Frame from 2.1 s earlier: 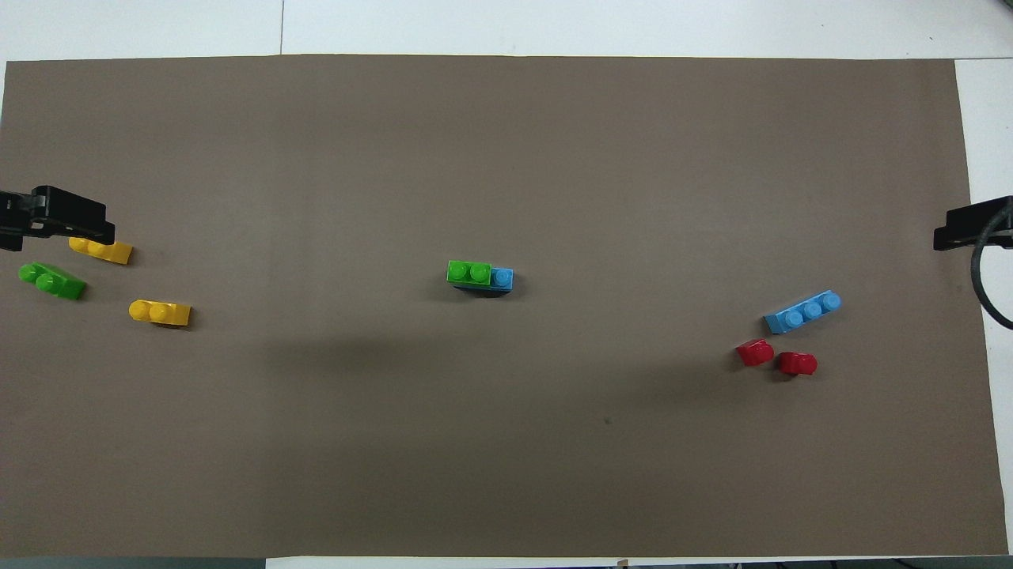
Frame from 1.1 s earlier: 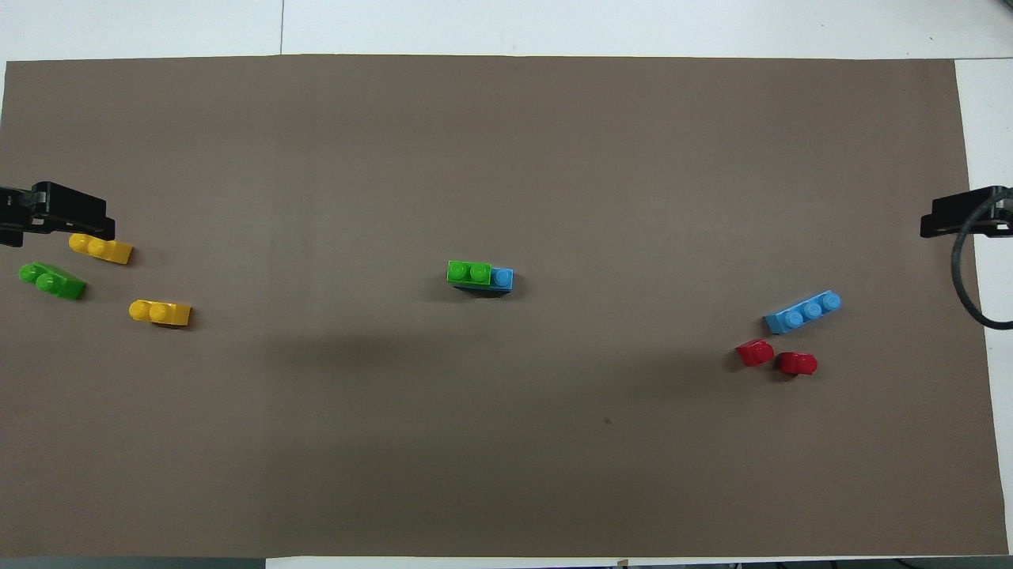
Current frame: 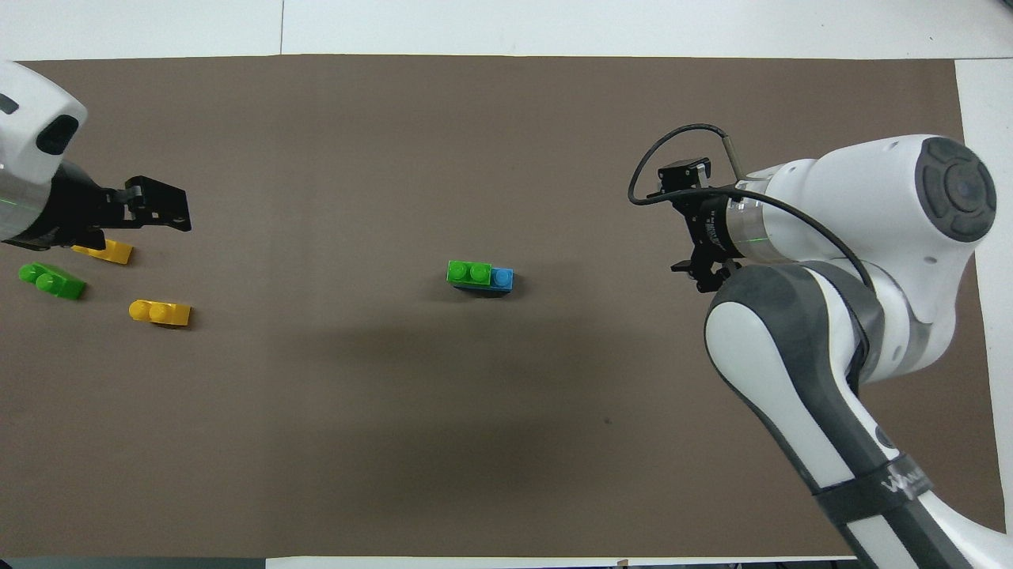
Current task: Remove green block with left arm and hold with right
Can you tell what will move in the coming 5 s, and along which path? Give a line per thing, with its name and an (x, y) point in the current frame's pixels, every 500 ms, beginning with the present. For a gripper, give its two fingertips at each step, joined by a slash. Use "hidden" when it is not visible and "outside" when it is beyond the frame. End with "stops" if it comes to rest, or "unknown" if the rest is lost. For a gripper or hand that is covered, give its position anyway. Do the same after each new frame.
green block: (470, 273) (470, 273) (470, 273) (470, 273) (470, 273) (470, 273) (469, 271) (469, 273) (469, 272) (471, 267) (457, 257)
robot's left gripper: (183, 221)/(102, 239) (282, 244)/(214, 285) (362, 252)/(323, 317) (409, 248)/(395, 316) (428, 246)/(421, 310) (431, 242)/(431, 304) (451, 246)/(451, 305) (454, 243)/(455, 302) (456, 244)/(458, 298) (459, 254)/(459, 275) (450, 244)/(451, 266)
robot's right gripper: (673, 262)/(651, 198) (604, 278)/(595, 216) (554, 295)/(551, 237) (523, 299)/(522, 243) (513, 302)/(513, 247) (509, 299)/(509, 252) (508, 285)/(508, 265) (508, 284)/(508, 264) (509, 282)/(509, 261) stops

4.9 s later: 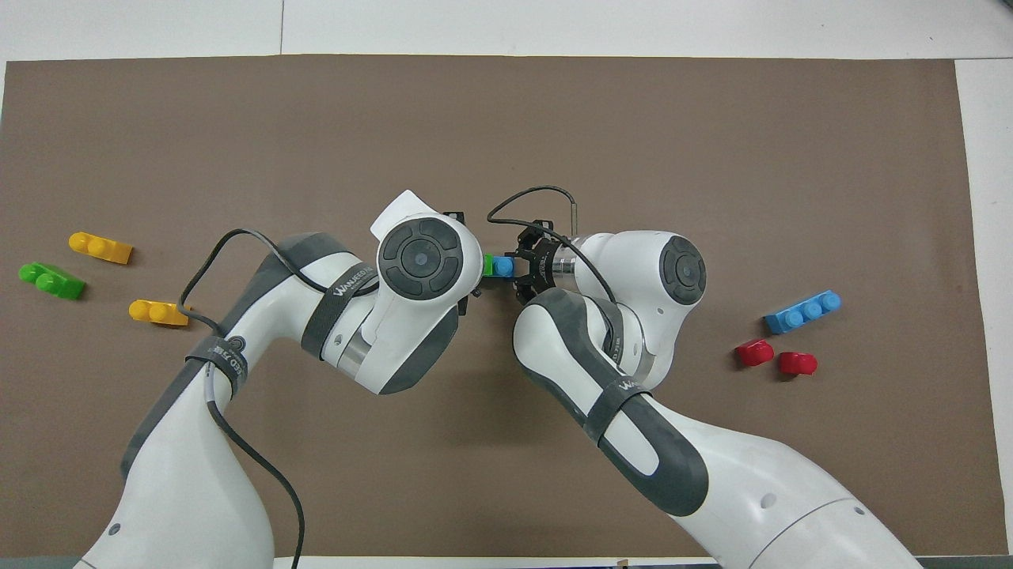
green block: (470, 266) (399, 229) (309, 212) (214, 220) (187, 221) (181, 220) (172, 211) stops
blue block: (481, 267) (494, 253) (581, 205) (755, 217) (745, 233) (718, 235) (711, 245) stops
robot's left gripper: (456, 250)/(456, 271) (384, 216)/(385, 240) (290, 193)/(286, 217) (203, 199)/(192, 219) (181, 200)/(168, 216) (165, 201)/(154, 218) (162, 192)/(153, 210) (161, 164)/(136, 213) (154, 141)/(111, 188) (139, 170)/(70, 203) (100, 223)/(14, 237)
robot's right gripper: (509, 275)/(510, 255) (506, 270)/(507, 249) (619, 211)/(616, 188) (780, 227)/(776, 205) (760, 240)/(756, 220) (737, 244)/(734, 223) (748, 257)/(739, 204) (789, 250)/(769, 191) (900, 259)/(837, 217) (1006, 277)/(917, 254) (997, 259)/(908, 242)

